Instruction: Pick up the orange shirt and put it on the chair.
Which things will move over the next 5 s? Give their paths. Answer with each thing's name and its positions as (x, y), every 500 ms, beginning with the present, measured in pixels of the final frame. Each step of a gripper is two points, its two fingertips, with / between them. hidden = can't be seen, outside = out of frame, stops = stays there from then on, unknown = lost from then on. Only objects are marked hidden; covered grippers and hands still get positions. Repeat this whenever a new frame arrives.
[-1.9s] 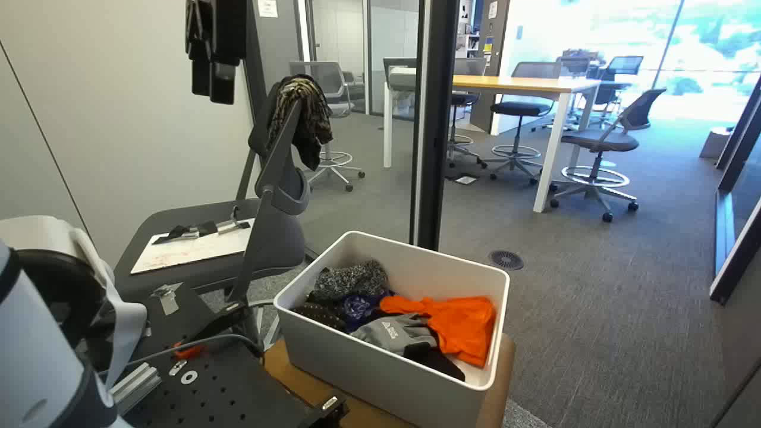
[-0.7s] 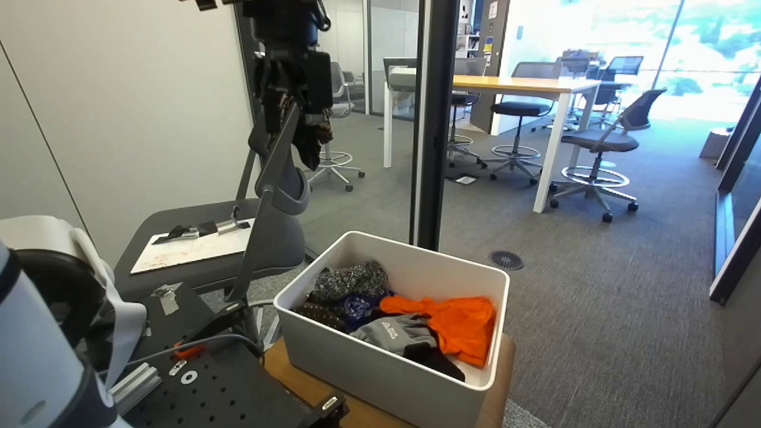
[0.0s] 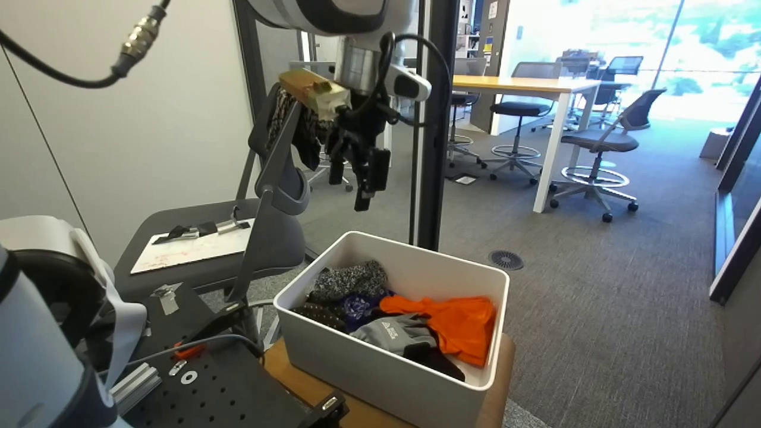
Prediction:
gripper: (362, 209)/(336, 186) (389, 237)/(374, 208) (427, 271)/(413, 241) (456, 296)/(443, 265) (464, 314)/(453, 282) (478, 316)/(466, 284) (469, 323)/(450, 289) (467, 339)/(445, 306) (466, 345)/(445, 312) (461, 352)/(441, 319) (455, 343)/(447, 330)

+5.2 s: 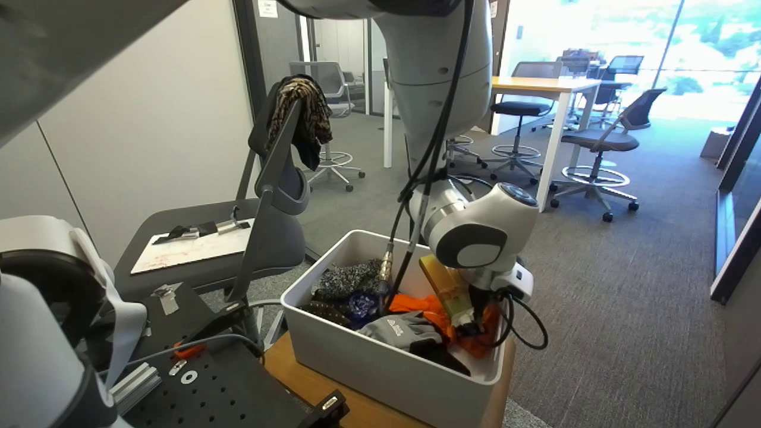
orange shirt: (455, 321) (451, 297) (446, 272) (430, 189) (400, 116) (350, 81) (333, 76) (309, 67) (301, 62) (313, 60) (309, 63)
gripper: (454, 338)/(450, 332) (449, 319)/(445, 313) (442, 262)/(438, 257) (430, 179)/(425, 175) (393, 92)/(387, 91) (345, 54)/(340, 55) (340, 64)/(335, 65) (297, 48)/(291, 50) (283, 42)/(277, 44) (311, 32)/(305, 34) (299, 42)/(293, 43)

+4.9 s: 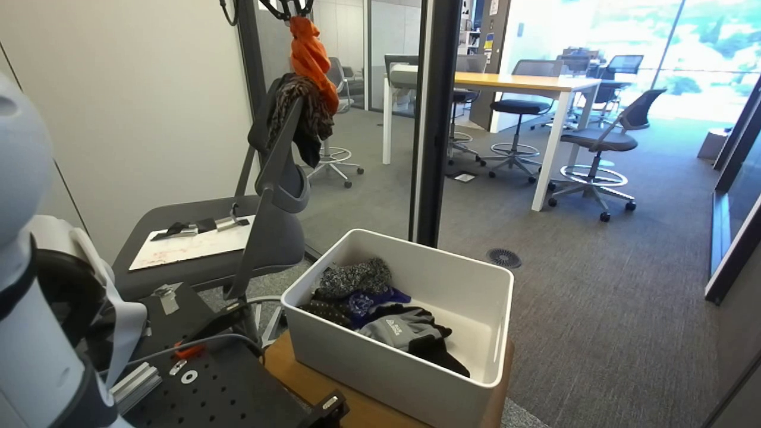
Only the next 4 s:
orange shirt: (312, 62) (303, 67) (294, 71) (294, 90) (295, 97) stops
gripper: (304, 37)/(298, 39) (290, 51)/(284, 52) (288, 53)/(274, 55) (286, 37)/(249, 40) (298, 7)/(257, 12) outside (382, 3)/(324, 10) (356, 34)/(287, 36) (301, 69)/(224, 63)

